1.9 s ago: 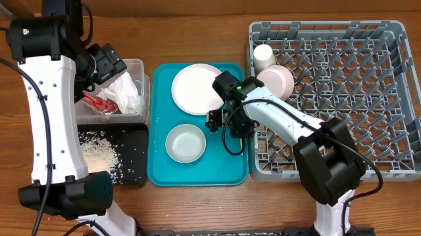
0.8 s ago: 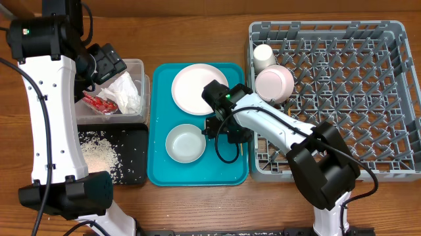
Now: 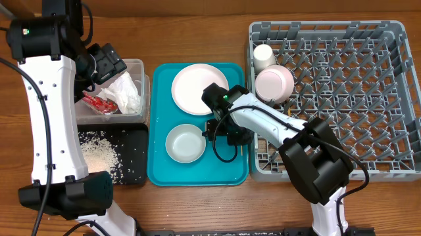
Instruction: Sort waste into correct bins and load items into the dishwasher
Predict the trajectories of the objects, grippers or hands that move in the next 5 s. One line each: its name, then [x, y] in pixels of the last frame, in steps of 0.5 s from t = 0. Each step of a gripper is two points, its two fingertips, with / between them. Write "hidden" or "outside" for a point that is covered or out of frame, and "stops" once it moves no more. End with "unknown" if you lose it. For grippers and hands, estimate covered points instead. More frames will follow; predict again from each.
robot's right gripper: [242, 137]/[242, 137] [226, 132]/[226, 132] [244, 135]/[244, 135] [245, 134]/[245, 134] [243, 135]/[243, 135] [234, 136]/[234, 136] [217, 129]/[222, 117] [207, 124]/[216, 119] [224, 115]/[235, 113] [230, 118]/[241, 117] [232, 121]/[233, 121]

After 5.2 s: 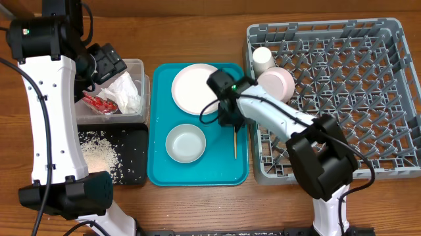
wooden chopstick: [236, 134] hidden [303, 107] [294, 122] stops
robot's right gripper: [236, 120]/[236, 120] [276, 73]/[276, 73] [312, 83]/[314, 83] [295, 91]/[309, 91] [223, 105]/[235, 103] [171, 152]/[186, 138] [171, 154]/[182, 142] [176, 157]/[183, 149] [176, 161]/[183, 153] [178, 164]/[182, 159] [183, 161]/[183, 161]

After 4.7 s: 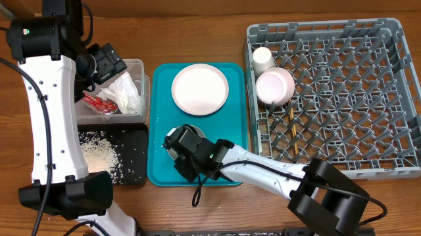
pale grey bowl: [186, 143] hidden hidden [270, 105] [269, 113] [275, 113] [275, 118] [281, 127] [284, 132] stops
robot's right gripper: [180, 165]/[185, 160] [185, 161]/[185, 161] [239, 116]/[239, 116] [274, 105]/[274, 105] [273, 106]/[273, 106] [284, 105]/[284, 105] [283, 114]/[283, 114] [297, 113]/[298, 115] [310, 101]/[312, 104] [240, 87]/[253, 83] [191, 104]/[204, 95]

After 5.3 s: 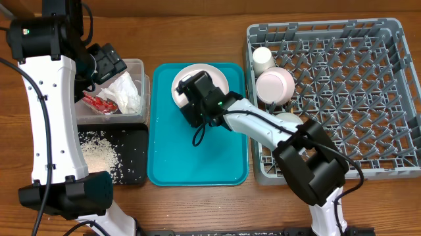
pale pink plate: [200, 89] [201, 86] [211, 66] [222, 46] [275, 64] [310, 78] [309, 80] [312, 86] [316, 90] [310, 89] [304, 88]
robot's right gripper: [185, 115]/[196, 106] [189, 116]/[196, 110] [193, 112]/[193, 112] [205, 67]/[205, 67] [317, 57]/[317, 57] [316, 70]/[316, 70] [317, 67]/[317, 67] [319, 73]/[320, 74] [325, 66]/[340, 79] [338, 30]/[363, 42] [291, 58]/[322, 59]

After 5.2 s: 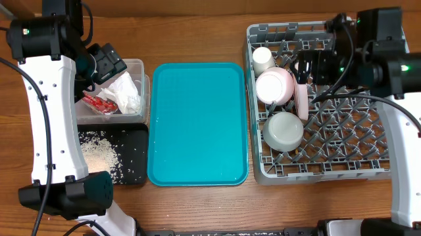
robot's left gripper: [87, 94]/[119, 71] [87, 94]/[119, 71] [87, 94]/[119, 71] [87, 94]/[119, 71] [87, 94]/[119, 71] [87, 94]/[119, 71] [87, 94]/[119, 71] [87, 94]/[119, 71] [87, 94]/[119, 71] [86, 93]/[118, 70] [45, 144]/[85, 112]
robot's right gripper: [292, 69]/[327, 68] [292, 84]/[326, 84] [294, 79]/[330, 78] [297, 73]/[335, 71] [378, 106]/outside [326, 135]/[372, 125] [308, 129]/[343, 125] [299, 135]/[331, 131] stops

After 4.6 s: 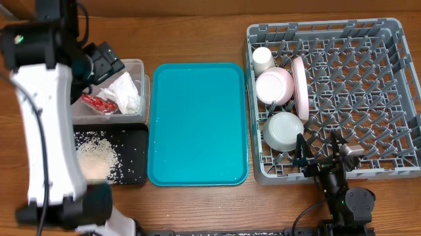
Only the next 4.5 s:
robot's left gripper: [82, 93]/[116, 69] [52, 169]/[90, 136] [99, 168]/[119, 143] [92, 133]/[122, 127] [107, 134]/[138, 131] [116, 141]/[145, 136] [113, 140]/[147, 137] stops

